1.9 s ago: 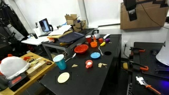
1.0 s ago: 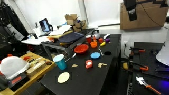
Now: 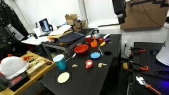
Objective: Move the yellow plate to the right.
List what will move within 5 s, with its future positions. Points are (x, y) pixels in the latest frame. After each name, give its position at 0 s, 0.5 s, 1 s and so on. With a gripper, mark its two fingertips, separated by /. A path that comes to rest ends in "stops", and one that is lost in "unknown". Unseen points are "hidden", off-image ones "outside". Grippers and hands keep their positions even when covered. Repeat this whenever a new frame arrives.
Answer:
gripper: (123, 19)/(121, 23) (112, 26)/(109, 32) (105, 35)/(100, 43) (97, 42)/(87, 52) (87, 51)/(75, 62) (79, 56)/(67, 66) (76, 60)/(65, 69) (76, 62)/(67, 71) (74, 62)/(65, 71) (74, 62)/(65, 71) (74, 67)/(65, 76)

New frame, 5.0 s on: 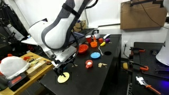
yellow plate: (64, 78) (64, 78) (64, 78) (64, 78) (64, 78) (64, 77) (65, 76) (67, 76) (69, 76) (72, 78) (72, 78)
gripper: (74, 67)/(65, 76) (69, 74)/(59, 83) (68, 75)/(58, 82) (62, 74)/(51, 81) (64, 73)/(53, 80) (68, 74)/(58, 81) (67, 74)/(58, 81) (69, 73)/(60, 80) (72, 70)/(64, 77) (76, 68)/(69, 75) (78, 68)/(70, 75)

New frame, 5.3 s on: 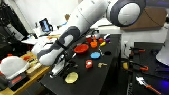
yellow plate: (72, 78) (72, 78) (72, 78) (72, 78) (74, 76) (76, 75) stops
gripper: (76, 68)/(69, 75) (72, 71)/(64, 78) (71, 75)/(62, 83) (73, 75)/(65, 83) (77, 73)/(69, 82) (82, 71)/(75, 80) (85, 70)/(78, 79) (85, 70)/(78, 79) (83, 69)/(76, 79) (82, 72)/(73, 80) (84, 74)/(74, 80)

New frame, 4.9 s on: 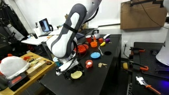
gripper: (83, 74)/(74, 80) (87, 71)/(77, 77) (85, 69)/(75, 76) (85, 70)/(75, 74) (86, 71)/(76, 74) (85, 72)/(75, 73) (83, 71)/(73, 73) (83, 72)/(73, 73) (84, 72)/(73, 74) stops

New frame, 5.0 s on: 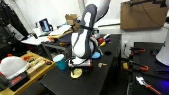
yellow plate: (76, 73) (75, 73) (73, 74) (71, 73) (69, 72) (71, 70) (73, 65) (71, 57) (72, 48) (77, 45) (81, 46)
gripper: (84, 73)/(74, 74) (82, 73)/(72, 73) (80, 74)/(72, 74) (74, 74)/(71, 74) (70, 72)/(69, 72) (73, 70)/(72, 70) (74, 66)/(73, 66) (71, 58)/(70, 58) (73, 49)/(72, 49) (78, 46)/(78, 46) (81, 44)/(81, 44)

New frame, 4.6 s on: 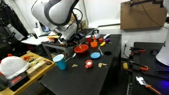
yellow plate: (78, 45) (82, 46) (83, 59) (83, 62) stops
gripper: (79, 46)/(79, 46) (82, 43)/(81, 44) (79, 49)/(74, 55) (72, 69)/(61, 78) (68, 72)/(62, 75) (70, 67)/(67, 69) (76, 62)/(68, 67) (83, 59)/(75, 65) (87, 57)/(79, 62) (87, 48)/(80, 54) (88, 42)/(81, 49)

